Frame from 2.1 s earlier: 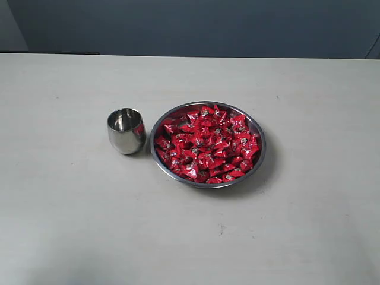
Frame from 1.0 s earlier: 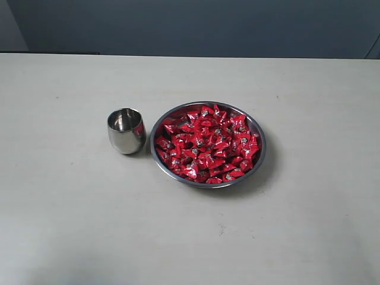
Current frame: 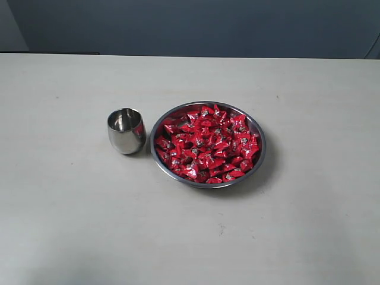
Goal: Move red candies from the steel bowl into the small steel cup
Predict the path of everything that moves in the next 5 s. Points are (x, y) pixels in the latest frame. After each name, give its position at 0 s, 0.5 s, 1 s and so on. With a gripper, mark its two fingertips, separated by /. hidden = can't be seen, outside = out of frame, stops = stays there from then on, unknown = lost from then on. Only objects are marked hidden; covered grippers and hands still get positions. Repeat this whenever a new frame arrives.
red wrapped candy: (218, 133) (218, 133) (218, 133) (218, 133) (218, 133) (218, 133) (218, 132) (222, 120) (171, 98) (131, 106) hidden
robot's right gripper: outside outside (314, 130)/(328, 132) (248, 110)/(262, 109) (219, 130)/(233, 128) (218, 136)/(232, 134) (213, 144)/(227, 144) (221, 128)/(228, 128) (166, 101)/(173, 101) (127, 116)/(134, 113) (125, 113)/(135, 109)

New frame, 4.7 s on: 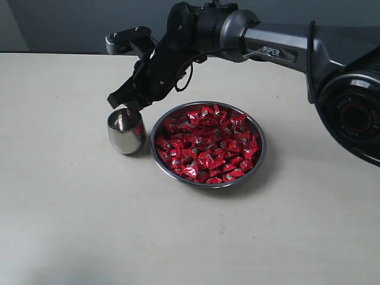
red wrapped candy: (198, 140) (198, 140) (198, 140) (198, 140) (198, 140) (195, 138) (191, 127) (155, 107) (127, 108) (124, 117) (124, 120)
robot's right gripper: (128, 108)/(135, 105) (125, 115)/(138, 109) (146, 86)/(160, 80) (188, 94)/(207, 89) (196, 136)/(215, 129) (188, 142)/(206, 135) (197, 139)/(198, 139) (153, 92)/(154, 92) (121, 112)/(122, 112) (120, 115)/(134, 111) (143, 98)/(157, 92)

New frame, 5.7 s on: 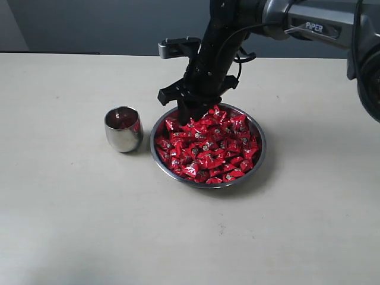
red wrapped candy: (198, 134) (198, 135) (196, 137) (188, 130) (154, 106) (131, 105) (124, 118) (123, 123) stops
red wrapped candy: (187, 128) (187, 128) hidden (187, 125) (188, 126) (189, 126) (189, 126) (189, 126) (191, 126) (191, 129) (187, 101)
robot's right gripper: (179, 123)/(193, 119) (171, 135)/(185, 132) (184, 139)/(197, 134) (195, 135)/(195, 135) (170, 97)/(171, 97) (125, 109)/(126, 109) (122, 110)/(136, 108) (186, 104)/(199, 101) (177, 125)/(193, 122) (179, 127)/(193, 125) (183, 99)/(190, 98)

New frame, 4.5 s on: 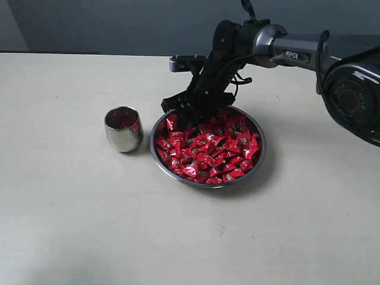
red wrapped candy: (191, 129) (187, 101) (160, 108) (134, 114) (124, 119) stops
red wrapped candy: (173, 123) (176, 125) (176, 125) (176, 125) (176, 125) (176, 125) (177, 126) (177, 127) (176, 127) (161, 116) (119, 110)
robot's right gripper: (179, 127)/(193, 125) (183, 99)/(190, 98) (121, 95)/(129, 94) (119, 113)/(127, 110) (117, 107)/(132, 102) (174, 91)/(189, 89) (170, 118)/(184, 116) (166, 125)/(185, 123) (174, 128)/(177, 128) (172, 100)/(172, 100) (115, 106)/(115, 106)

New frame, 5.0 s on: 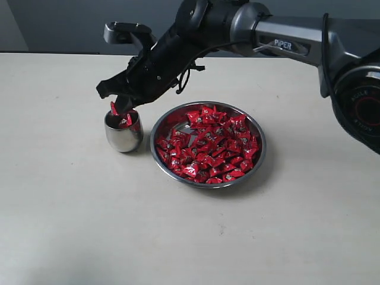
red wrapped candy: (116, 110) (118, 118) hidden hidden hidden hidden hidden hidden hidden hidden hidden
red wrapped candy: (179, 138) (179, 138) (179, 138) (180, 138) (180, 139) (180, 138) (180, 124) (183, 139) (187, 151) stops
robot's right gripper: (118, 109)/(118, 109) (135, 111)/(150, 104) (183, 103)/(198, 98) (170, 126)/(185, 123) (167, 133)/(187, 129) (178, 137)/(180, 136) (176, 115)/(176, 115) (178, 132)/(178, 132) (173, 150)/(192, 145) (177, 146)/(194, 141) (177, 146)/(194, 142)

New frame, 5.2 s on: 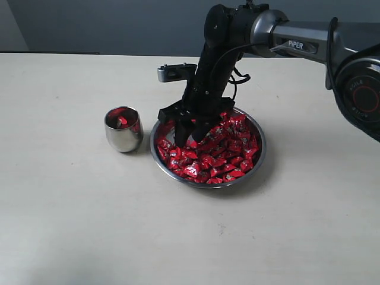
red wrapped candy: (188, 153) (192, 156) (186, 148) (165, 124) (145, 117) (125, 115) hidden hidden hidden hidden hidden
robot's right gripper: (177, 146)/(195, 141) (180, 153)/(197, 148) (191, 153)/(191, 153) (166, 120)/(166, 120) (120, 108)/(120, 108) (114, 103)/(115, 103) (116, 86)/(135, 88) (164, 76)/(183, 71) (190, 70)/(210, 64) (230, 88)/(251, 81) (224, 123)/(243, 116)

